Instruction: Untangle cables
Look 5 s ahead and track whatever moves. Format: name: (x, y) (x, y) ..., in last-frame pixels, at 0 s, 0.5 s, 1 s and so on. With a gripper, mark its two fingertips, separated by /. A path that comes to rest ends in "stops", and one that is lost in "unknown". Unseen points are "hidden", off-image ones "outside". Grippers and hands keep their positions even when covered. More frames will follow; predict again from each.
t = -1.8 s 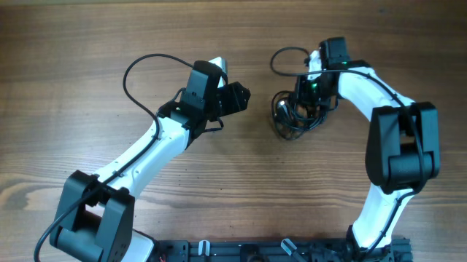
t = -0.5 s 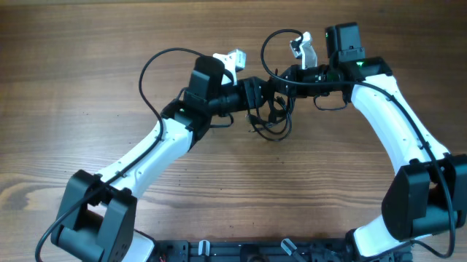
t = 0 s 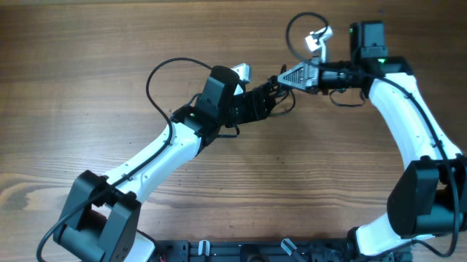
tangled black cables: (277, 93) (279, 94) (286, 108) (288, 123) (295, 121) (292, 114) (291, 111) (277, 102) (256, 94) (244, 92) (240, 92)
robot's left gripper: (262, 104)/(275, 102) (250, 101)/(263, 97) (232, 93)/(246, 90) (231, 96)/(246, 92) (281, 131)/(294, 132) (286, 136)/(298, 137) (291, 133)/(292, 133) (282, 115)/(283, 115) (253, 91)/(253, 91) (254, 91)/(254, 90) (249, 85)/(249, 85)
robot's right gripper: (280, 79)/(280, 79) (286, 73)/(286, 74) (281, 88)/(288, 91) (274, 95)/(291, 99) (315, 79)/(332, 87) (315, 79)/(333, 88) (315, 80)/(333, 89) (305, 83)/(321, 88) (291, 79)/(302, 81) (267, 86)/(277, 86) (254, 87)/(263, 90)

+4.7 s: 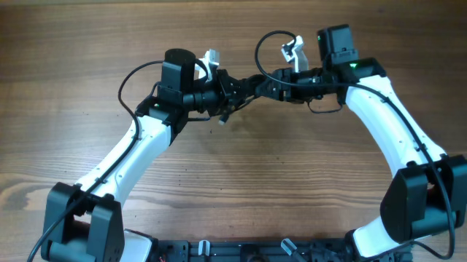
tangled black cables: (242, 92) (239, 92) (237, 93) (232, 93) (206, 88) (195, 84) (197, 85) (197, 85) (217, 94) (238, 103) (245, 106)
robot's left gripper: (251, 88)/(251, 88) (251, 88)/(251, 88) (251, 83)/(251, 82) (235, 88)/(235, 88) (220, 104)/(232, 93) (201, 98)/(221, 91) (183, 102)/(198, 90) (185, 99)/(194, 88) (191, 92)/(191, 92) (227, 99)/(227, 99) (235, 106)/(235, 106)
robot's right gripper: (257, 91)/(267, 94) (249, 89)/(256, 91) (252, 94)/(252, 94) (274, 87)/(274, 87) (291, 75)/(292, 75) (286, 79)/(288, 79) (283, 78)/(295, 79) (283, 78)/(295, 79) (283, 78)/(295, 80) (283, 79)/(295, 80) (276, 84)/(289, 83)

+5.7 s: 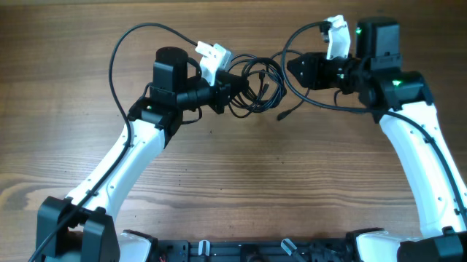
tangled black cables: (260, 85) (251, 93) (247, 98) (242, 97) (258, 92) (240, 112) (229, 121) (232, 123) (233, 124) (231, 124) (238, 119)
robot's left gripper: (246, 81)/(246, 81) (237, 88)/(237, 87) (237, 90)/(237, 90) (234, 90)/(234, 90) (233, 93)/(233, 92) (210, 106)/(210, 105) (215, 114)/(215, 114) (220, 116)/(220, 116) stops
robot's right gripper: (288, 66)/(300, 64) (266, 87)/(277, 80) (260, 82)/(270, 73) (257, 75)/(258, 75) (283, 67)/(284, 67) (327, 66)/(328, 66) (260, 86)/(270, 85) (252, 99)/(261, 91) (245, 115)/(248, 106) (246, 114)/(246, 112) (243, 99)/(243, 99)

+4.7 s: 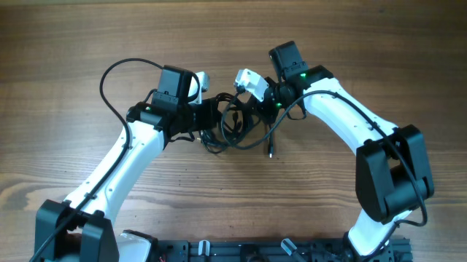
tangled black cables: (231, 124) (236, 115) (235, 116) (239, 116) (262, 103) (262, 99) (250, 84) (259, 80) (269, 76) (266, 75) (263, 77)
robot's left gripper: (219, 116)/(220, 116) (220, 117)/(220, 117) (222, 122)/(222, 122) (226, 114)/(227, 114) (244, 94)/(244, 94) (251, 101)/(251, 101) (228, 101)/(228, 101) (239, 101)/(240, 101) (251, 73)/(252, 73) (245, 67)/(245, 67) (242, 68)/(242, 68)
robot's right gripper: (244, 110)/(245, 110) (245, 93)/(245, 92) (316, 44)/(316, 44) (293, 72)/(297, 72) (264, 62)/(278, 68) (256, 59)/(257, 60) (297, 30)/(297, 30) (332, 70)/(332, 70) (328, 91)/(328, 91) (318, 89)/(322, 90) (321, 70)/(338, 79)

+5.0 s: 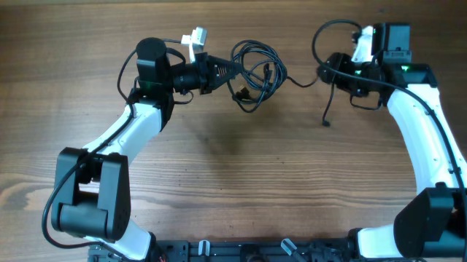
tangled black cables: (263, 77) (243, 92) (233, 97) (230, 100) (229, 101) (240, 96) (249, 92) (250, 94) (236, 95) (228, 78) (243, 87)
robot's left gripper: (242, 68)/(242, 68) (224, 84)/(224, 84) (218, 92)/(218, 92) (218, 94)/(218, 93) (216, 94)/(216, 94) (208, 105)/(208, 104) (221, 80)/(221, 80) (230, 85)/(230, 85) (210, 84)/(211, 84) (212, 61)/(212, 61) (225, 65)/(226, 65)
robot's right gripper: (321, 70)/(338, 79) (279, 80)/(295, 81) (257, 95)/(270, 97) (239, 108)/(251, 108) (240, 106)/(241, 106) (264, 76)/(264, 76) (282, 88)/(283, 88) (278, 93)/(279, 93) (276, 106)/(276, 106) (243, 120)/(260, 120) (240, 71)/(254, 76)

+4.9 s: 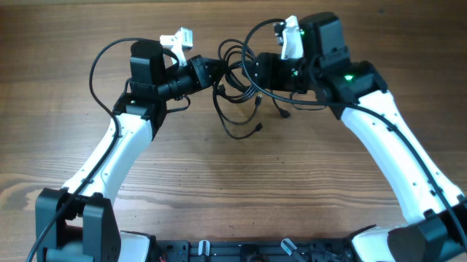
tangled black cables: (242, 86) (247, 92) (250, 95) (236, 89) (229, 92) (247, 82) (245, 96) (235, 105) (234, 106) stops
robot's left gripper: (225, 64)/(225, 64) (232, 71)/(232, 71) (233, 72)/(233, 72) (216, 93)/(216, 93) (204, 95)/(204, 95) (230, 79)/(230, 79) (230, 92)/(230, 92) (207, 101)/(207, 101) (211, 105)/(211, 104) stops
robot's right gripper: (243, 71)/(258, 73) (235, 67)/(245, 74) (240, 73)/(245, 76) (256, 64)/(257, 64) (307, 52)/(313, 54) (259, 74)/(267, 76) (244, 91)/(252, 88) (246, 89)/(254, 86) (234, 98)/(241, 95) (228, 103)/(235, 99) (224, 103)/(231, 99)

